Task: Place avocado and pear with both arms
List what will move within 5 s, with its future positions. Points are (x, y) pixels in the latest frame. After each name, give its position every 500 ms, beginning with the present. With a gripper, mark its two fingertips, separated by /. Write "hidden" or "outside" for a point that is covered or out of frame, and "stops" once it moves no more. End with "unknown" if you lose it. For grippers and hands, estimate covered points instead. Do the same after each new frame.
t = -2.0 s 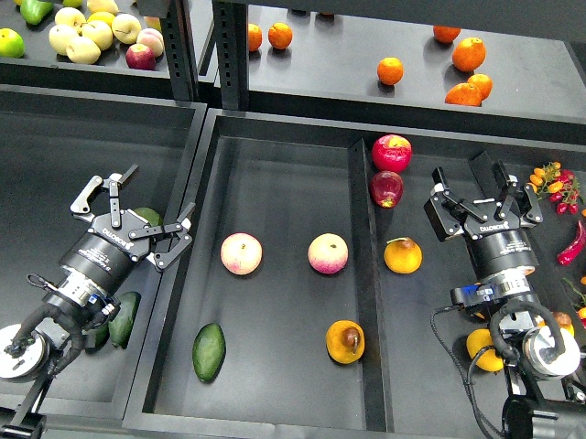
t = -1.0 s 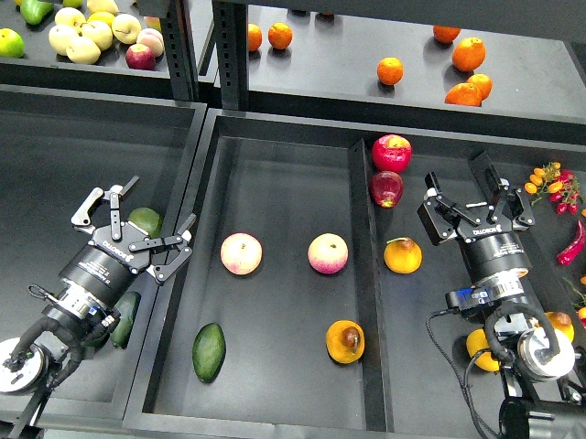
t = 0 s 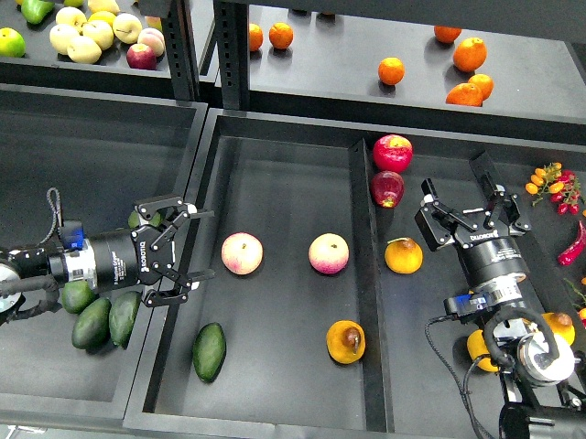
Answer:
robot's left gripper: (215, 226)/(213, 282) (226, 285)/(192, 326) (225, 317)/(178, 338) (235, 344)/(185, 350) (238, 362)/(187, 359) (241, 359)/(192, 354) (236, 357)/(187, 352) (234, 357)/(186, 354) (224, 356)/(177, 353) (218, 354)/(180, 353) (204, 359)/(191, 361)
robot's right gripper: (480, 182)/(429, 187) (485, 179)/(434, 183) (516, 174)/(464, 173) (517, 173)/(465, 172) (521, 174)/(468, 172) (523, 177)/(471, 175) stops

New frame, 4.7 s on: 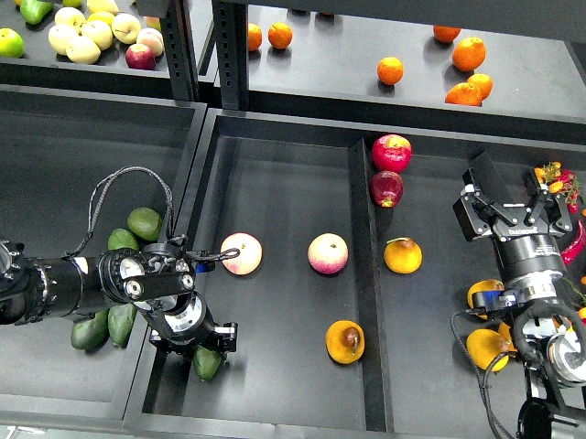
dark green avocado: (209, 352) (212, 351) (223, 321) (194, 263) (132, 257) (113, 277) (103, 291) (108, 293) (108, 285) (106, 284) (113, 284)
robot's left gripper: (213, 354)/(184, 354) (206, 355)/(196, 356) (224, 317)/(214, 319) (189, 263)/(180, 265) (142, 260)/(132, 262) (93, 284)/(82, 287) (101, 292)/(87, 296) (119, 293)/(88, 300) (126, 290)/(81, 299) (145, 236)/(101, 257) (134, 157)/(110, 201)
robot's right gripper: (523, 180)/(470, 178) (523, 180)/(470, 178) (521, 180)/(469, 178) (521, 180)/(468, 179) (520, 179)/(467, 178) (518, 184)/(466, 183) (518, 184)/(466, 183) (518, 187)/(466, 186) (518, 187)/(466, 185) (494, 189)/(443, 191) (447, 184)/(397, 195)

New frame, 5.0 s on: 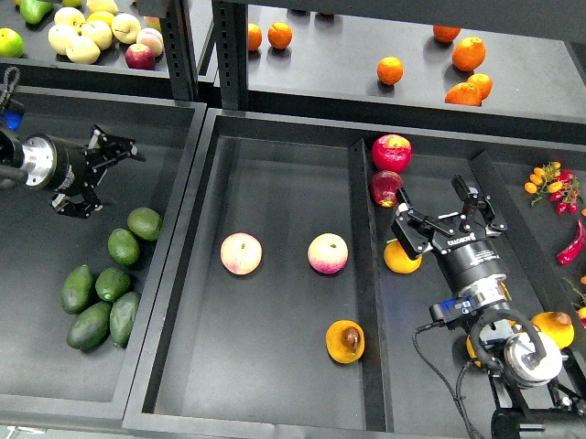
robot's left gripper: (134, 156)/(110, 201) (98, 86)/(123, 142) (31, 119)/(83, 156) (37, 127)/(95, 151) (78, 154)/(132, 175) (110, 162)/(163, 187) (110, 166)/(163, 191) (113, 167)/(167, 194) (117, 170)/(170, 197) (122, 172)/(175, 200) (124, 173)/(176, 201)
robot's right gripper: (447, 184)/(396, 195) (405, 169)/(356, 190) (363, 214)/(328, 256) (411, 250)/(391, 298) (396, 299)/(389, 350) (380, 309)/(376, 358) (371, 316)/(366, 364) (365, 320)/(361, 369) (364, 322)/(359, 370) (364, 322)/(360, 369) (356, 326)/(352, 357)

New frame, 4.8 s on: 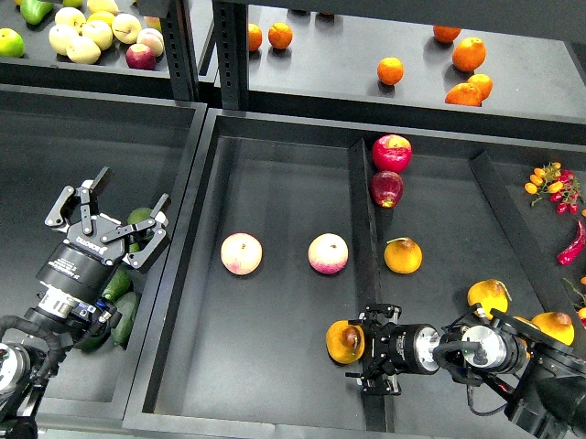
yellow-orange pear: (345, 341) (343, 341) (339, 327) (367, 298) (427, 312) (434, 349) (431, 371) stops
robot's left gripper: (123, 173)/(176, 201) (125, 174)/(177, 202) (124, 176)/(177, 205) (130, 181)/(182, 210) (137, 182)/(188, 213) (137, 183)/(189, 214) (137, 183)/(189, 214) (144, 186)/(194, 218) (148, 190)/(198, 223) (149, 195)/(198, 229) (94, 130)/(151, 158)
robot's right gripper: (359, 325)/(355, 363) (356, 330)/(354, 349) (350, 325)/(348, 338) (361, 291)/(357, 304) (439, 294)/(435, 308) (451, 349)/(447, 366) (451, 352)/(443, 389) (452, 337)/(441, 383) (435, 221)/(401, 256) (414, 181)/(371, 198) (431, 165)/(386, 184)

